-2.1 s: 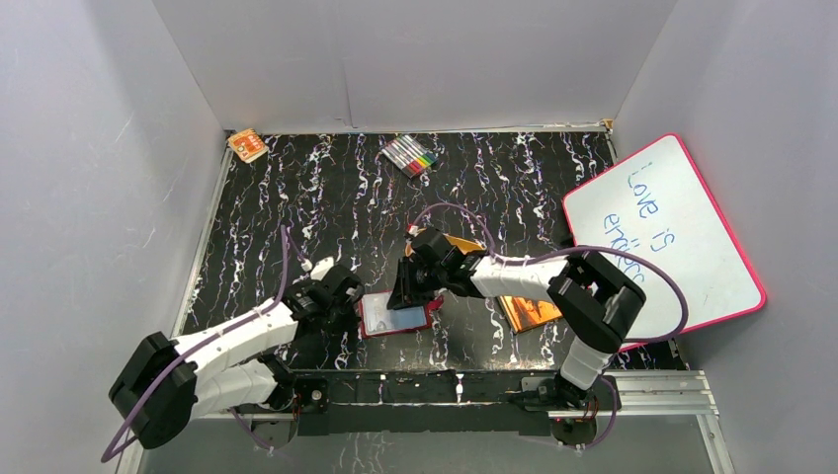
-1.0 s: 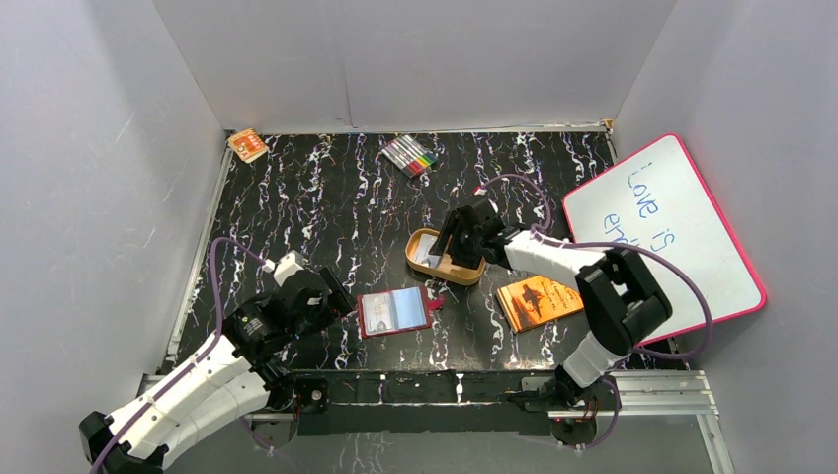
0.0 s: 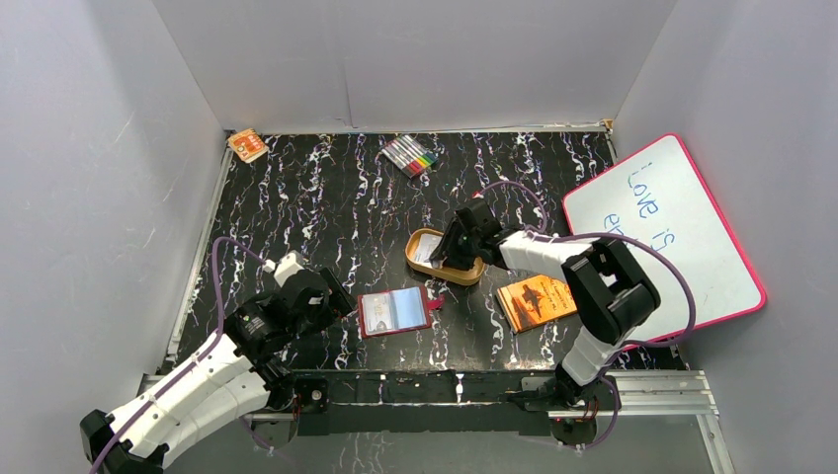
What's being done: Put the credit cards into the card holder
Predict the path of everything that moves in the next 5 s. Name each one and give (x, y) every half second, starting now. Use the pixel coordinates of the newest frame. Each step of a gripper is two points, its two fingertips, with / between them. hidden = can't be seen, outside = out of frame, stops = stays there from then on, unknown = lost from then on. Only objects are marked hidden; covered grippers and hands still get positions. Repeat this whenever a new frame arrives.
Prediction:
silver credit card: (429, 251) (432, 251) (435, 250) (440, 245) (438, 235) (429, 240) (430, 273) (434, 307) (434, 313) stops
robot's left gripper: (328, 318)/(356, 302) (328, 319)/(356, 303) (328, 320)/(356, 304) (328, 319)/(356, 303) (327, 316)/(355, 300) (335, 311)/(365, 297) (366, 303)/(391, 295) (387, 304)/(407, 298) (389, 305)/(408, 300) (394, 304)/(411, 300) (399, 305)/(404, 304)
robot's right gripper: (433, 255)/(445, 262) (437, 257)/(443, 261) (442, 258)/(444, 259) (447, 256)/(447, 256) (443, 228)/(443, 228) (434, 237)/(434, 237) (438, 304)/(438, 304) (443, 311)/(443, 311) (440, 317)/(440, 317) stops

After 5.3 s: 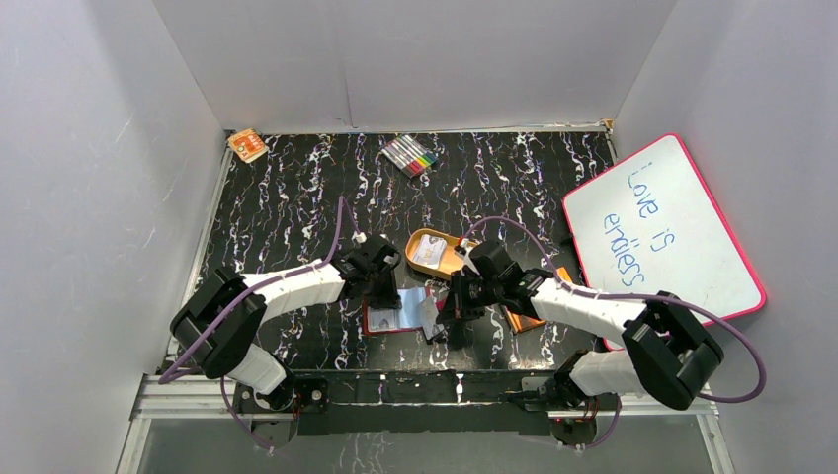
silver credit card: (428, 314) (433, 314) (430, 316) (427, 319) (422, 322) (416, 320) (407, 316) (401, 312) (403, 304) stops
robot's left gripper: (399, 305)/(401, 305) (398, 305)/(398, 305) (398, 305)/(398, 305) (398, 305)/(398, 305) (394, 303)/(402, 302) (385, 294)/(409, 291) (366, 298)/(392, 293) (361, 301)/(386, 294) (354, 311)/(374, 305) (352, 320)/(363, 317) (356, 323)/(363, 321)
robot's right gripper: (438, 320)/(438, 320) (442, 318)/(442, 318) (440, 322)/(440, 322) (434, 320)/(434, 320) (429, 324)/(429, 324) (423, 320)/(423, 320) (417, 318)/(417, 318) (410, 317)/(410, 317) (415, 308)/(415, 308) (411, 310)/(411, 310) (408, 310)/(408, 310)

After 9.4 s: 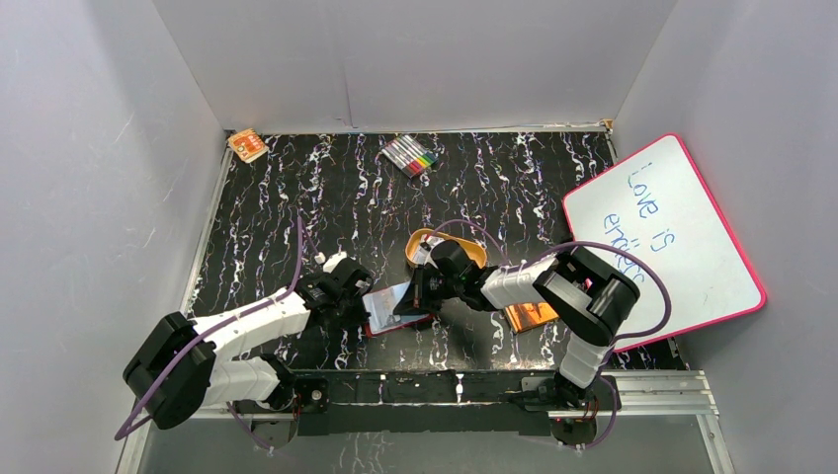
robot's right gripper: (395, 312)/(396, 312) (393, 312)/(402, 314) (389, 311)/(398, 312) (385, 315)/(396, 315) (391, 305)/(406, 304) (397, 295)/(400, 295) (402, 299)/(404, 298) (401, 299)/(402, 299) (397, 299)/(399, 299) (397, 301)/(399, 300) (388, 286)/(398, 285)

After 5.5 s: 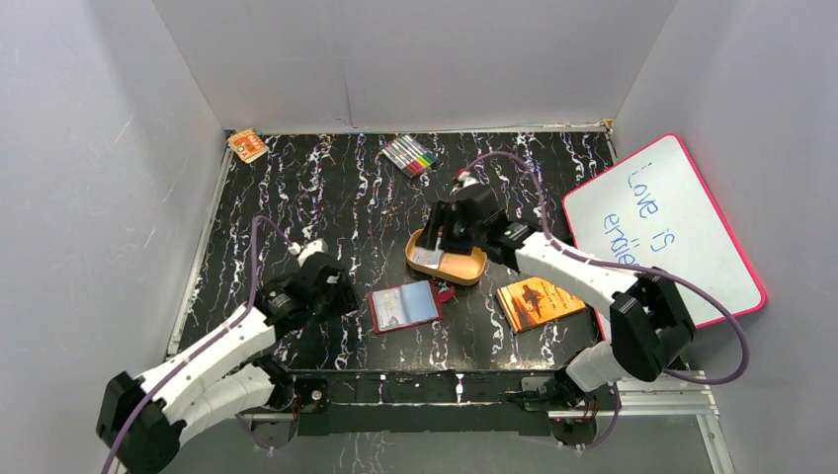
robot's left gripper: (344, 308)/(361, 301) (335, 308)/(360, 299) (334, 311)/(359, 301) (335, 311)/(359, 301) (335, 311)/(358, 302) (335, 311)/(358, 302) (334, 311)/(357, 302) (336, 300)/(359, 291) (338, 299)/(360, 290) (346, 282)/(368, 271) (385, 250)/(398, 246)
robot's right gripper: (418, 241)/(440, 245) (428, 236)/(451, 246) (428, 247)/(447, 255) (432, 253)/(445, 259) (436, 256)/(444, 260) (442, 257)/(444, 258) (446, 250)/(447, 250) (444, 234)/(445, 235) (440, 240)/(440, 240) (439, 253)/(439, 254) (441, 257)/(441, 257)

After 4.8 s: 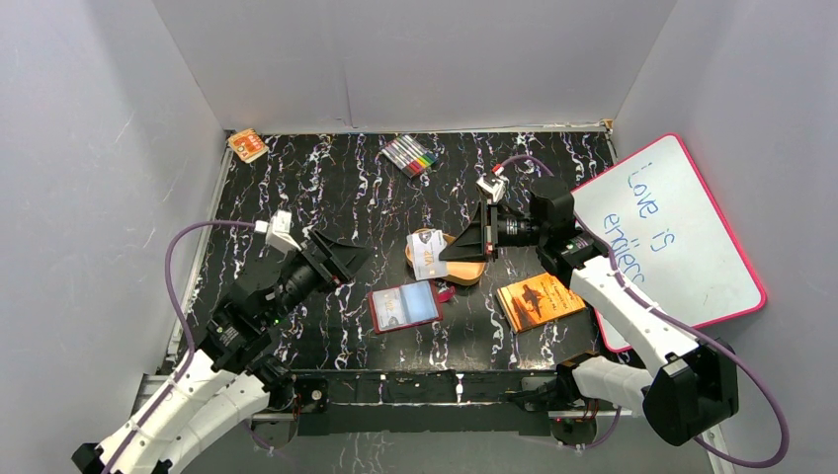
silver credit card: (428, 255) (429, 257) (429, 257) (425, 260) (422, 260) (419, 262) (439, 249) (473, 263) (475, 269) (474, 272) (460, 300)
silver credit card: hidden (424, 255) (423, 254) (421, 258) (415, 257) (406, 258) (399, 257) (427, 248) stops
robot's left gripper: (358, 257)/(375, 249) (393, 248)/(403, 246) (402, 249)/(408, 248) (408, 249)/(412, 248) (409, 248)/(409, 248) (397, 248)/(397, 248) (392, 239)/(392, 239) (420, 234)/(420, 234) (424, 237)/(424, 237) (413, 234)/(426, 231) (381, 242)/(407, 239)
robot's right gripper: (440, 255)/(440, 255) (441, 257)/(441, 257) (441, 256)/(441, 256) (435, 261)/(435, 261) (432, 260)/(432, 260) (431, 261)/(431, 261) (458, 242)/(458, 242) (480, 269)/(480, 269) (481, 273)/(481, 273) (479, 274)/(479, 274) (464, 286)/(464, 286)

